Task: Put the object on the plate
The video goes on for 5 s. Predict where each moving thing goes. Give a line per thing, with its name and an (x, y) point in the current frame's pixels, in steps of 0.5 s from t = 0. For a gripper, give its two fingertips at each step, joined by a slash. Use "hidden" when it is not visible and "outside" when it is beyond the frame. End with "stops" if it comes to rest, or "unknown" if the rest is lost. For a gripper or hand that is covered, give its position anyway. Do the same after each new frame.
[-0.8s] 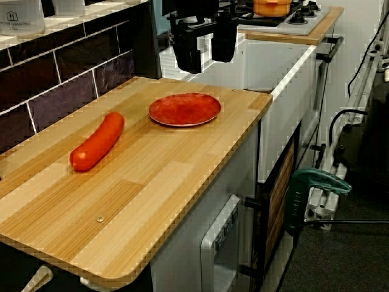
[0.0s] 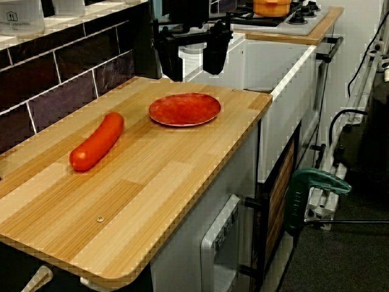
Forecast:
red toy sausage: (99, 142) (99, 142) (99, 142) (99, 142) (99, 142) (99, 142) (99, 142) (109, 123) (119, 104) (148, 92) (190, 86)
black robot gripper: (177, 81)/(213, 74) (140, 92)/(179, 87) (103, 104)/(145, 100) (88, 116)/(131, 115) (86, 127)/(129, 126) (80, 131)/(125, 132) (75, 136)/(120, 137) (89, 121)/(130, 122) (102, 106)/(139, 107) (134, 97)/(167, 98) (177, 91)/(206, 92)

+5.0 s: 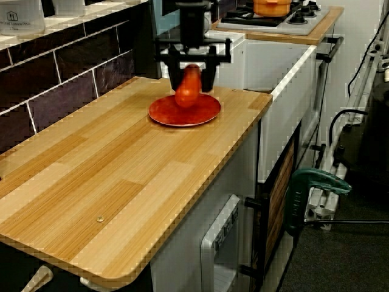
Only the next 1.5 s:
red toy sausage: (190, 86) (191, 100) (192, 104) (193, 108)
black robot gripper: (177, 91)/(206, 92) (177, 101)/(207, 101) (171, 91)/(206, 88) (167, 83)/(206, 78)

